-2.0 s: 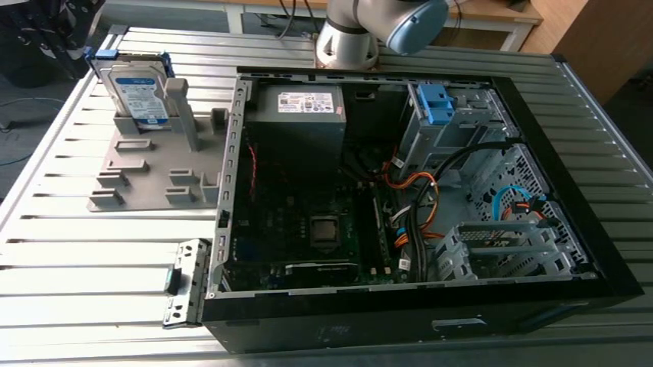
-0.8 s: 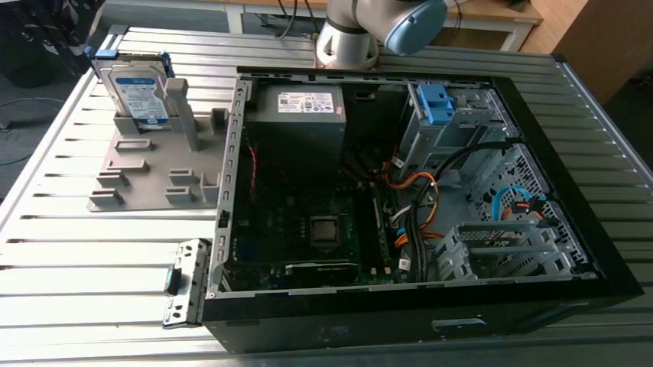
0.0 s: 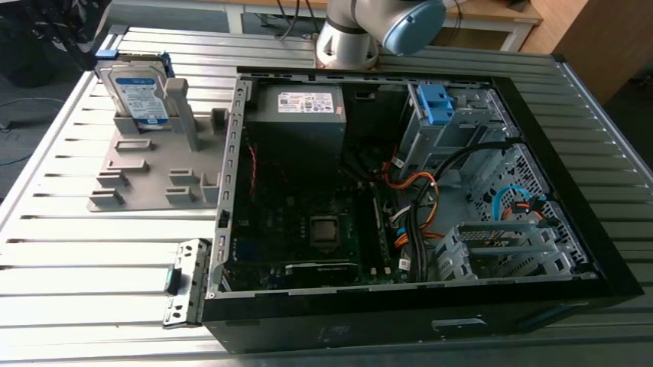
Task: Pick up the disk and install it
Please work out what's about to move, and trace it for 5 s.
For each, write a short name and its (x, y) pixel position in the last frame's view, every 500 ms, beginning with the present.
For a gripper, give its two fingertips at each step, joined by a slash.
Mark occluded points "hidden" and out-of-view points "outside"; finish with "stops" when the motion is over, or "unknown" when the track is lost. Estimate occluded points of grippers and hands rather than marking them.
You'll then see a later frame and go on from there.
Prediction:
gripper: (91, 66)/(90, 66) (94, 67)/(93, 67) (95, 69)/(95, 69) (97, 72)/(96, 72) (98, 74)/(98, 74) (99, 76)/(99, 76) (100, 78)/(100, 78) (101, 80)/(101, 80) (102, 82)/(102, 81) stops

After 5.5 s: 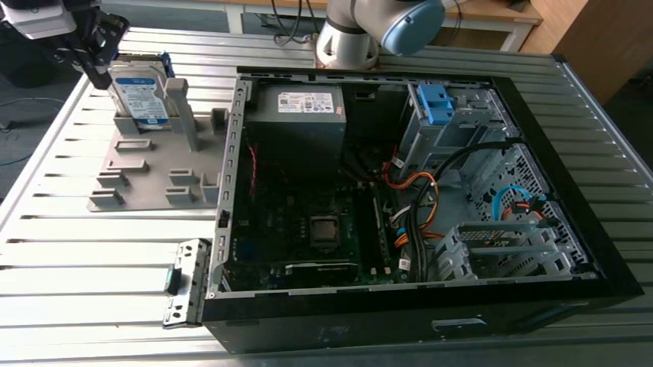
gripper: (106, 85)/(105, 85) (109, 82)/(108, 82) (113, 76)/(112, 76) (115, 72)/(115, 72) stops

